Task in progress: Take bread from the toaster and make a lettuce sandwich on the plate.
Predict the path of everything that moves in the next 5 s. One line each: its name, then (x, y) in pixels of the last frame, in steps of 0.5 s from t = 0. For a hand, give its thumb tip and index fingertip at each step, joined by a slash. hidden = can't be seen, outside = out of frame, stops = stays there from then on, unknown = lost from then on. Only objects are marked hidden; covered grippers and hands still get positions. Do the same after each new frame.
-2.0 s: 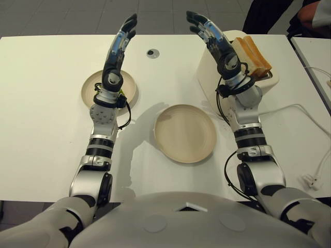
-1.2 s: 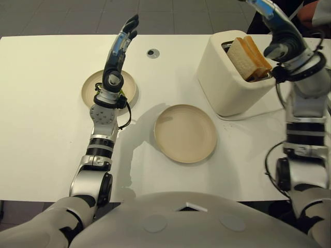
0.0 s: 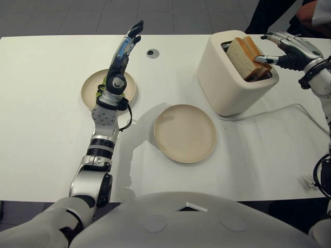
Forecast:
white bread slice: (252, 61) (253, 62) (257, 61) (258, 40) (238, 61) (203, 110) (187, 134) (187, 129) stops
green lettuce leaf: (110, 93) (110, 93) (110, 93) (110, 93) (110, 93) (110, 93) (112, 95) (110, 92) (120, 84) (172, 115) (182, 128)
left robot hand: (118, 82)/(142, 21) (118, 83)/(143, 21) (119, 84)/(145, 23) (125, 80)/(132, 24) (122, 85)/(122, 40) (113, 95)/(114, 67) (118, 101)/(114, 84) (115, 99)/(115, 86) (122, 87)/(124, 75) (169, 116)/(175, 104) (186, 131)/(196, 109)
right robot hand: (254, 59)/(261, 37) (255, 60)/(260, 43) (260, 63)/(263, 49) (261, 35)/(267, 21) (241, 52)/(244, 40) (206, 99)/(202, 92) (189, 121)/(183, 115) (198, 111)/(182, 109) (211, 98)/(180, 79) (256, 79)/(196, 46) (250, 62)/(239, 37)

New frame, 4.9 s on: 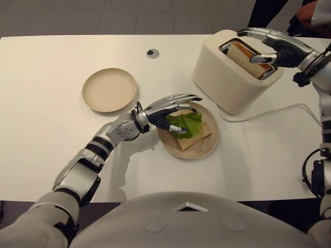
white bread slice: (187, 128) (187, 128) (188, 130) (185, 132) (182, 134) (181, 134) (181, 134) (179, 131) (176, 128) (172, 123) (165, 114)
white bread slice: (246, 64) (246, 64) (246, 65) (246, 64) (246, 64) (248, 53) (216, 69) (195, 89) (178, 107) (165, 115) (158, 106)
green lettuce leaf: (185, 125) (173, 139) (174, 141) (175, 137) (176, 134) (176, 132) (176, 132) (175, 129) (173, 126) (169, 120) (162, 110)
large beige plate: (188, 130) (188, 130) (188, 130) (185, 132) (183, 134) (182, 134) (182, 134) (179, 131) (176, 127) (171, 122) (165, 113)
left robot hand: (187, 131)/(196, 112) (179, 131)/(198, 100) (172, 144)/(183, 126) (180, 140)/(194, 118) (187, 136)/(204, 110) (188, 126)/(208, 94) (149, 78)/(162, 36) (149, 90)/(157, 58) (161, 121)/(166, 103) (166, 139)/(173, 125) (157, 132)/(175, 107)
right robot hand: (250, 60)/(237, 34) (248, 69)/(246, 47) (245, 70)/(242, 45) (244, 70)/(244, 46) (243, 70)/(247, 47) (249, 51)/(253, 33) (225, 60)/(225, 45) (204, 79)/(202, 66) (185, 99)/(183, 87) (179, 98)/(171, 86) (193, 70)/(170, 56)

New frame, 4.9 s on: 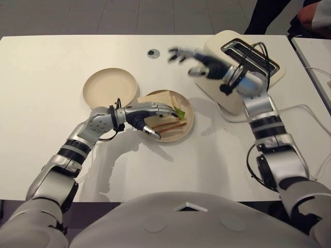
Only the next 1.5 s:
white bread slice: (165, 117) (165, 104) (164, 92) (163, 85)
white bread slice: (158, 109) (158, 96) (157, 84) (157, 77)
green lettuce leaf: (162, 112) (161, 100) (159, 89) (158, 82)
large beige plate: (165, 116) (164, 103) (163, 90) (162, 82)
left robot hand: (160, 138)/(177, 116) (144, 108)/(166, 73) (128, 78)/(155, 29) (118, 59)/(148, 4)
right robot hand: (189, 72)/(169, 60) (208, 58)/(176, 40) (227, 45)/(183, 21) (238, 36)/(187, 9)

